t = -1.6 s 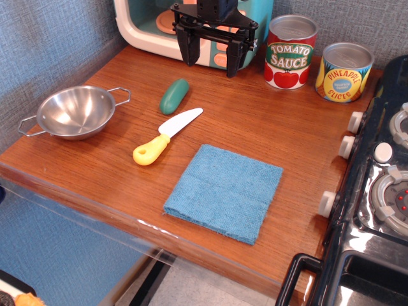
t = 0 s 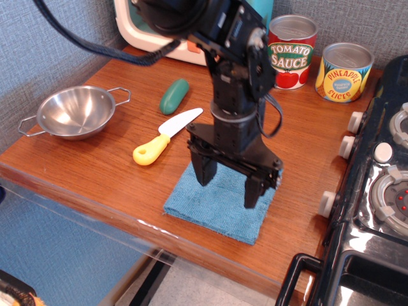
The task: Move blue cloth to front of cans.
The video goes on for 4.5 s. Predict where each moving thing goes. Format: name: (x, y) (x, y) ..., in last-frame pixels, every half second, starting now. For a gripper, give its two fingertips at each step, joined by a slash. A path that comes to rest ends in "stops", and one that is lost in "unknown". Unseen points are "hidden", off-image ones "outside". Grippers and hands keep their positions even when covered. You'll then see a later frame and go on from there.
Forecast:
blue cloth: (224, 192) (224, 192) (225, 192) (226, 191) (236, 180) (259, 152) (278, 129) (291, 119) (301, 120) (303, 119)
black robot gripper: (204, 185)/(250, 207) (205, 193)/(250, 218) (204, 192)/(248, 215) (202, 188)/(246, 209) (211, 176)/(254, 193) (236, 150)/(278, 163) (256, 128)/(296, 140) (269, 114)/(308, 126) (284, 89)/(328, 99) (272, 51)/(323, 61)

